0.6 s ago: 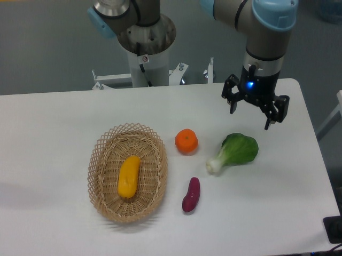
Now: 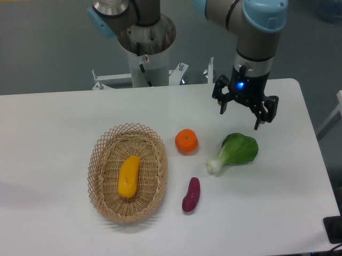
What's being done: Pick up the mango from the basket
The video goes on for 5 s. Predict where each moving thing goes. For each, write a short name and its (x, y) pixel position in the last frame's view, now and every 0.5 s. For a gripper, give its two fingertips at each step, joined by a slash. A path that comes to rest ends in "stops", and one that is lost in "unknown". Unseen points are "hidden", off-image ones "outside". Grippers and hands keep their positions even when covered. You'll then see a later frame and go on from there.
yellow mango: (129, 177) (129, 177) (129, 177) (129, 177) (129, 177) (129, 177) (129, 177) (136, 176) (157, 174) (177, 172) (202, 165)
gripper: (255, 128)/(223, 114) (229, 133)/(196, 121) (194, 149)/(163, 139) (159, 170)/(130, 161) (141, 183)/(113, 175) (138, 188)/(111, 179) (140, 188)/(113, 180) (138, 188)/(121, 183) (137, 188)/(121, 184) (166, 183)/(148, 179) (209, 175)/(191, 170)

